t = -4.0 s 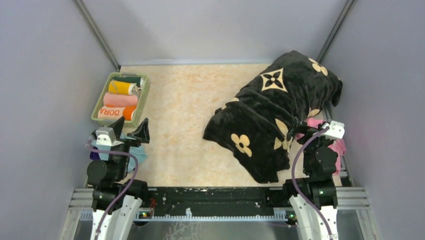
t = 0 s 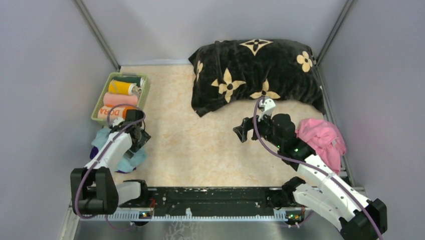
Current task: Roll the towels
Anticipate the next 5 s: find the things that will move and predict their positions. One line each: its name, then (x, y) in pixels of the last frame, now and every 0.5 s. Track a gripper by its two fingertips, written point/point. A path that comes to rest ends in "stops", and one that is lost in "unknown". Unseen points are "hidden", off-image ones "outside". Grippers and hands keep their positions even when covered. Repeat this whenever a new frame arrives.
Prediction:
light blue towel: (120, 151) (124, 146) (160, 136) (222, 124) (238, 131) (220, 141) (214, 143) (223, 139) (230, 137) stops
robot's left gripper: (132, 154)/(143, 142) (146, 142)/(146, 142) (186, 109)/(186, 109) (236, 72)/(236, 72) (206, 91)/(206, 91) (186, 106)/(186, 106) (167, 120)/(167, 120) (159, 134)/(166, 130) (172, 135)/(183, 135) (179, 156)/(186, 158) (181, 156)/(186, 157)
robot's right gripper: (234, 128)/(250, 120) (235, 127)/(252, 120) (237, 126)/(255, 120) (253, 113)/(275, 109) (245, 117)/(265, 112) (237, 141)/(251, 138) (237, 146)/(244, 144) (266, 129)/(267, 129) (258, 123)/(271, 125) (256, 133)/(270, 134) (255, 134)/(269, 135)

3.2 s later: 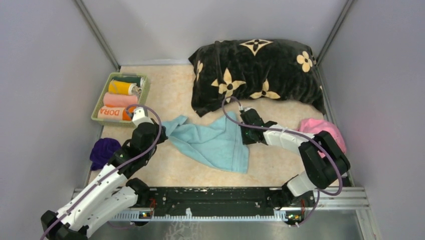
light blue towel: (213, 143) (230, 137) (230, 137) (230, 137) (230, 137) (230, 136) (228, 136) (228, 136) (228, 136) (228, 136) (226, 131)
robot's left gripper: (164, 127)/(164, 127) (160, 136)/(171, 131) (181, 149)/(189, 151) (179, 157)/(185, 159) (184, 155)/(184, 155) (169, 133)/(169, 133) (165, 133)/(165, 133) (163, 132)/(163, 132) (163, 132)/(163, 132) (163, 132)/(163, 132) (163, 127)/(163, 127)
robot's right gripper: (245, 141)/(245, 141) (260, 120)/(270, 121) (257, 130)/(270, 132) (256, 132)/(269, 134) (255, 134)/(269, 135) (256, 131)/(274, 135) (262, 138)/(279, 145) (270, 153)/(279, 158) (276, 155)/(279, 157) (276, 155)/(279, 158) (279, 142)/(280, 143)

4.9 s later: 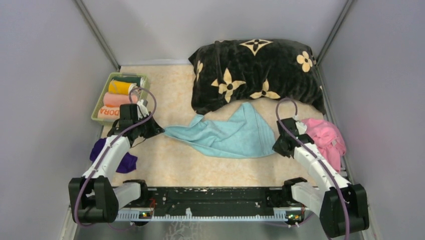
light blue towel: (226, 135) (227, 109) (232, 109) (230, 144) (231, 157) (232, 152) (229, 145) stops
robot's left gripper: (163, 130)/(163, 130) (149, 77)/(149, 77) (134, 96)/(134, 96) (146, 120)/(150, 117) (163, 126)/(170, 120) (177, 138)/(183, 134) (171, 118)/(179, 115) (162, 114)/(171, 111) (164, 116)/(172, 115) (169, 115)/(175, 115) (171, 114)/(171, 114)
robot's right gripper: (277, 150)/(278, 151) (304, 92)/(304, 92) (312, 102)/(313, 103) (292, 117)/(292, 117) (287, 118)/(287, 118) (289, 115)/(289, 115) (288, 117)/(288, 117) (285, 117)/(286, 118) stops

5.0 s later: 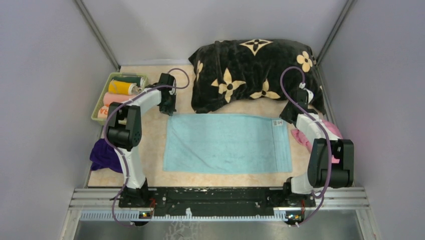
light blue towel: (228, 143) (226, 135) (224, 131) (223, 126) (222, 123) (221, 128) (220, 124) (221, 120) (222, 119) (222, 123) (222, 128)
robot's left gripper: (170, 114)/(170, 114) (166, 102)/(166, 102) (160, 104)/(160, 104) (159, 91)/(159, 91) (159, 105)/(159, 105) (157, 117)/(157, 117) (158, 97)/(158, 97) (159, 89)/(159, 89) (159, 91)/(159, 91) (158, 98)/(158, 98) (159, 110)/(159, 110)
robot's right gripper: (284, 117)/(285, 117) (288, 104)/(288, 104) (288, 106)/(288, 106) (289, 100)/(289, 100) (287, 108)/(287, 109) (286, 125)/(286, 126) (287, 116)/(288, 117) (289, 105)/(289, 105) (289, 98)/(289, 99) (288, 103)/(289, 103) (289, 124)/(290, 124)

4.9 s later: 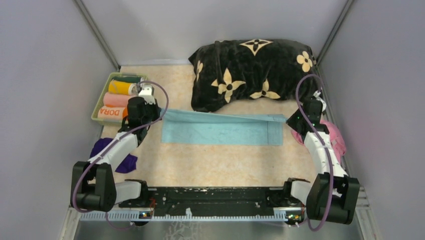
robot's left gripper: (159, 108)/(159, 108) (158, 122)/(158, 122) (152, 131)/(158, 128) (150, 135)/(158, 129) (155, 142)/(159, 137) (156, 141)/(159, 138) (156, 139)/(159, 136) (157, 139)/(160, 136) (158, 136)/(158, 136) (156, 137)/(156, 137) (159, 146)/(159, 146)
robot's right gripper: (290, 121)/(290, 121) (286, 138)/(286, 138) (280, 143)/(286, 148) (280, 134)/(288, 140) (271, 133)/(279, 138) (269, 133)/(276, 138) (269, 132)/(276, 136) (269, 134)/(276, 138) (272, 137)/(279, 141) (275, 137)/(282, 142) (277, 137)/(284, 142)

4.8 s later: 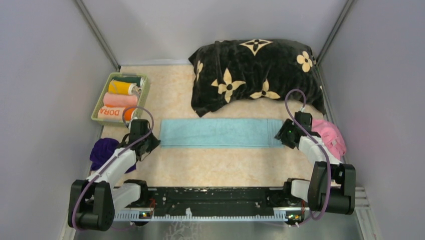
robot's left gripper: (158, 142)/(158, 142) (158, 145)/(158, 145) (161, 152)/(161, 152) (161, 151)/(161, 151) (166, 160)/(168, 158) (157, 145)/(163, 140) (169, 137)/(172, 135) (163, 133)/(166, 131) (168, 127)/(175, 124) (171, 149)/(177, 146) (165, 134)/(176, 130)
robot's right gripper: (276, 137)/(283, 142) (277, 137)/(284, 142) (279, 137)/(287, 142) (280, 137)/(287, 142) (280, 136)/(288, 142) (281, 128)/(291, 135) (263, 131)/(273, 136) (271, 137)/(282, 144) (268, 119)/(278, 124) (270, 117)/(278, 123) (272, 115)/(281, 120)

